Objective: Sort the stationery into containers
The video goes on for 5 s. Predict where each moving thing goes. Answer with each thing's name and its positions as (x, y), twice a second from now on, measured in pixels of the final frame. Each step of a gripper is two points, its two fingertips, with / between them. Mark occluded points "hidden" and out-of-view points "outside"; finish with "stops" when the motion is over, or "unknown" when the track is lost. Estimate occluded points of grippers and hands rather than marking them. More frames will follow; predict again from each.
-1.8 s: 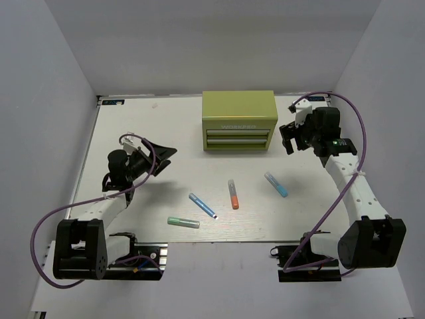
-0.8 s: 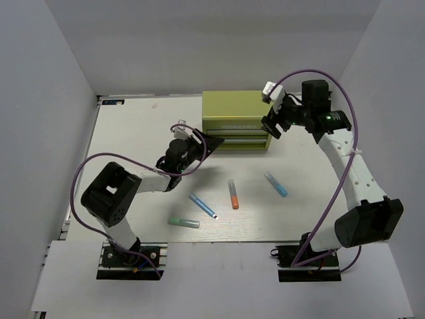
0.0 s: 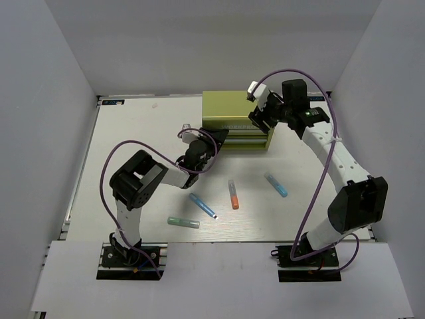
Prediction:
robot's left gripper: (221, 138)/(226, 130) (223, 136)/(225, 129) (225, 131)/(225, 129) (225, 131)/(225, 129) (226, 132)/(226, 131) (226, 138)/(226, 136) (228, 146)/(228, 145) (227, 154)/(229, 147) (221, 162)/(226, 153) (190, 198)/(207, 186) (178, 208)/(196, 196)
robot's right gripper: (253, 123)/(261, 108) (252, 126)/(260, 112) (253, 127)/(260, 112) (253, 128)/(260, 112) (252, 124)/(259, 109) (252, 122)/(260, 108) (252, 121)/(260, 108) (251, 123)/(262, 105) (264, 139)/(274, 119) (272, 188)/(278, 177) (271, 196)/(280, 185)

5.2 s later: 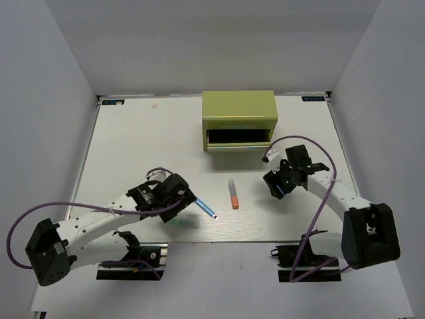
blue highlighter with clear cap: (276, 185) (276, 184) (270, 178) (256, 136) (250, 134) (249, 140) stops
green highlighter: (183, 223) (183, 223) (183, 223) (183, 223) (183, 223) (183, 223) (185, 220) (202, 186) (219, 159) (231, 144) (238, 133)
robot's left gripper: (176, 213)/(194, 200) (174, 222)/(191, 207) (176, 226)/(191, 209) (181, 227)/(195, 209) (181, 229)/(194, 210) (180, 233)/(190, 217) (189, 229)/(192, 224) (204, 191)/(208, 187) (226, 157)/(230, 152) (237, 146)/(240, 141) (240, 134)/(242, 128)
robot's right gripper: (272, 194)/(282, 184) (274, 191)/(281, 184) (273, 183)/(275, 178) (261, 137)/(261, 132) (252, 136)/(253, 125) (252, 138)/(254, 124) (253, 162)/(256, 148) (256, 176)/(261, 160) (265, 163)/(266, 159) (275, 160)/(277, 157) (277, 160)/(280, 157)

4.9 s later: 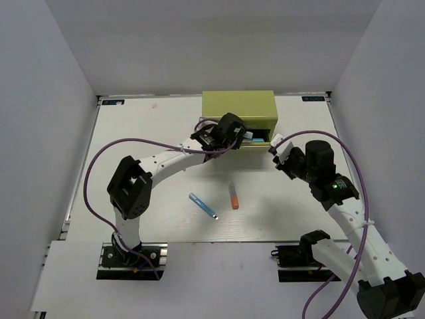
robot's left gripper: (241, 136)/(243, 130) (239, 139)/(242, 127) (235, 142)/(242, 129) (178, 190)/(192, 179) (172, 198)/(188, 187) (168, 202)/(185, 190) (173, 202)/(186, 191) (182, 207)/(195, 195) (186, 207)/(198, 194) stops
robot's right gripper: (277, 160)/(279, 158) (277, 161)/(280, 157) (263, 177)/(270, 164) (245, 189)/(251, 179) (229, 194)/(239, 184) (227, 196)/(236, 188) (228, 197)/(231, 193) (220, 164)/(221, 158) (230, 138)/(230, 133) (233, 138)/(234, 126) (228, 140)/(228, 140)

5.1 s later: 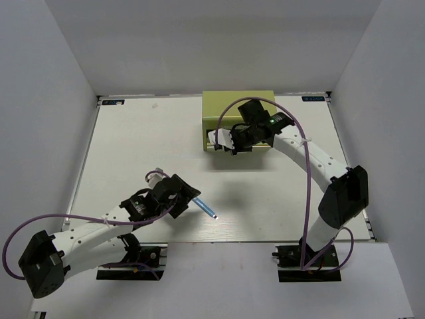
lower green drawer: hidden hidden (237, 142) (237, 142) (237, 142) (237, 142) (237, 142) (237, 142) (237, 143) (237, 147) (237, 150)
robot's left gripper: (187, 205)/(199, 192) (190, 201)/(202, 189) (204, 182)/(216, 172) (216, 165)/(224, 156) (226, 151)/(231, 143) (227, 143)/(230, 136) (226, 141)/(229, 135) (228, 139)/(229, 135) (229, 143)/(229, 140) (229, 159)/(230, 155) (225, 169)/(230, 157)
robot's right gripper: (230, 149)/(230, 149) (231, 150)/(231, 150) (236, 135)/(236, 135) (238, 133)/(239, 131) (239, 123)/(243, 109) (241, 123)/(246, 109) stops

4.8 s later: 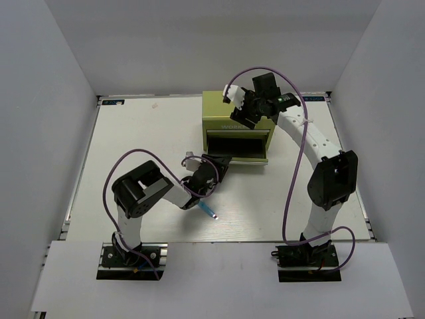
slim blue utility knife: (203, 206) (203, 206) (203, 206) (203, 206) (203, 206) (207, 203) (215, 181) hidden hidden hidden hidden
robot's left gripper: (227, 166)/(230, 156) (224, 167)/(231, 156) (204, 168)/(204, 168) (160, 196)/(171, 189) (149, 201)/(160, 194) (150, 200)/(161, 193) (163, 192)/(174, 187) (177, 187)/(188, 184) (183, 187)/(194, 184) stops
robot's right gripper: (242, 123)/(247, 108) (245, 132)/(250, 116) (242, 157)/(242, 156) (215, 205)/(215, 192) (197, 207)/(202, 193) (198, 199)/(199, 196) (203, 186)/(203, 183) (226, 145)/(227, 141) (229, 152)/(229, 142) (225, 156)/(225, 156) (228, 170)/(228, 170)

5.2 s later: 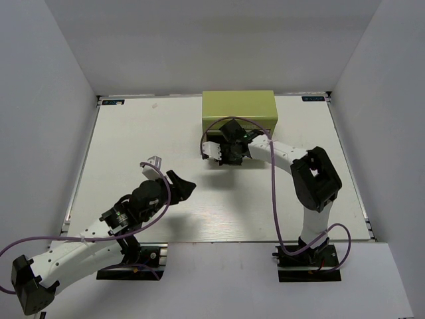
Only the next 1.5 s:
robot's right gripper: (230, 161)/(230, 161) (233, 143)/(233, 143) (227, 166)/(231, 146) (245, 153)/(261, 137)

